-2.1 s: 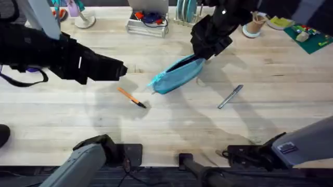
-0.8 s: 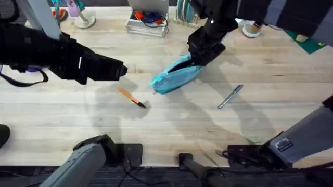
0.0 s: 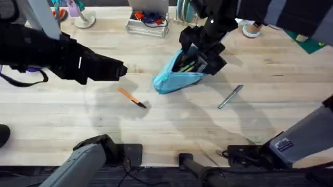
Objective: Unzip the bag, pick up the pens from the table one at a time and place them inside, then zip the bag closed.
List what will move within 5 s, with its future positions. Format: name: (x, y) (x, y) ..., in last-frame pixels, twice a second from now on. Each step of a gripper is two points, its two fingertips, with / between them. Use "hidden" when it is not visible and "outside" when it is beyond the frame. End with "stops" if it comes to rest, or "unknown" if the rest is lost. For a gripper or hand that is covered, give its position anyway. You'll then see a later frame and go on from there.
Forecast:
robot's right gripper: (188, 53)/(204, 70) (192, 43)/(209, 60) (197, 30)/(220, 43) (194, 27)/(220, 21) (190, 17)/outside (190, 19)/outside (206, 21)/outside (222, 53)/(247, 31) (229, 88)/(254, 73) (229, 81)/(257, 90) (230, 83)/(252, 103)

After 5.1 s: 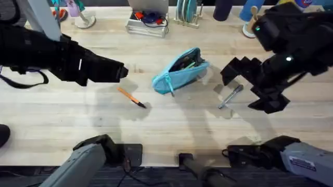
silver-grey pen: (231, 97) (231, 97) (231, 97) (231, 97) (231, 98) (233, 92) (241, 67) (248, 35) (239, 23) (222, 26) (209, 39)
robot's right gripper: (228, 84)/(251, 104) (229, 84)/(249, 103) (226, 92)/(243, 111) (227, 91)/(244, 109) (234, 96)/(234, 96) (234, 96)/(234, 96) (245, 62)/(245, 62) (255, 22)/(256, 22) (235, 21)/(235, 21) (218, 24)/(218, 24) (208, 37)/(207, 37)

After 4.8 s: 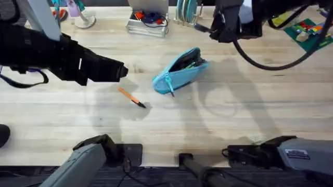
silver-grey pen: (214, 32) (203, 50) (195, 55) (189, 60) (187, 62) (187, 63) stops
robot's right gripper: (211, 33)/(210, 33) (200, 48)/(200, 48) (189, 59)/(189, 59) (186, 62)/(186, 62) (187, 63)/(187, 63) (187, 65)/(187, 64) (193, 75)/(180, 54) (192, 73)/(181, 51) (193, 61)/(188, 31) (203, 66)/(208, 34) (216, 72)/(230, 43)

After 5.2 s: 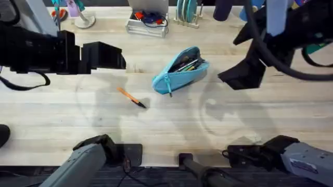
orange pen with black cap: (132, 98) (132, 98) (132, 98) (132, 98) (132, 98) (132, 97) (133, 96) (134, 95) (134, 95) (131, 92) (125, 75)
robot's left gripper: (96, 66)/(122, 64) (86, 75)/(114, 62) (93, 85)/(115, 64) (103, 101)/(119, 78) (113, 99)/(130, 81) (116, 97)/(133, 81) (119, 99)/(134, 84) (129, 90)/(129, 90) (129, 90)/(129, 90) (127, 84)/(127, 84) (121, 64)/(122, 64)

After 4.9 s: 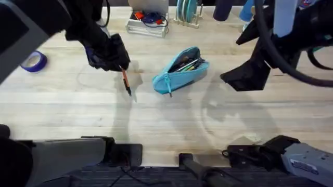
orange pen with black cap: (125, 79) (125, 58) (152, 46) (175, 34) (184, 39) (186, 50) (187, 54) (187, 58) (185, 62) (184, 65) (184, 66)
robot's left gripper: (123, 68)/(123, 68) (125, 46)/(125, 46) (159, 34)/(159, 34) (181, 25)/(181, 25) (190, 32)/(190, 32) (193, 44)/(193, 44) (196, 49)/(196, 49) (193, 49)/(193, 49) (191, 57)/(191, 57) (185, 51)/(198, 63) (183, 50)/(200, 64)

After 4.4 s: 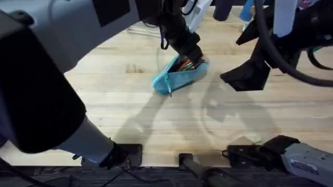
robot's left gripper: (189, 54)/(194, 59) (183, 50)/(200, 64) (182, 37)/(201, 52) (173, 31)/(194, 47) (144, 40)/(169, 54) (131, 52)/(156, 64) (133, 56)/(157, 69) (141, 64)/(159, 83) (138, 76)/(150, 93) (141, 83)/(148, 105) (142, 81)/(147, 105)
robot's right gripper: (222, 73)/(237, 43) (222, 73)/(237, 43) (222, 73)/(237, 43) (222, 73)/(237, 43) (222, 73)/(237, 43) (222, 73)/(237, 43) (222, 73)/(237, 43) (222, 73)/(237, 43) (222, 73)/(237, 43) (215, 78)/(227, 47) (210, 76)/(225, 51)

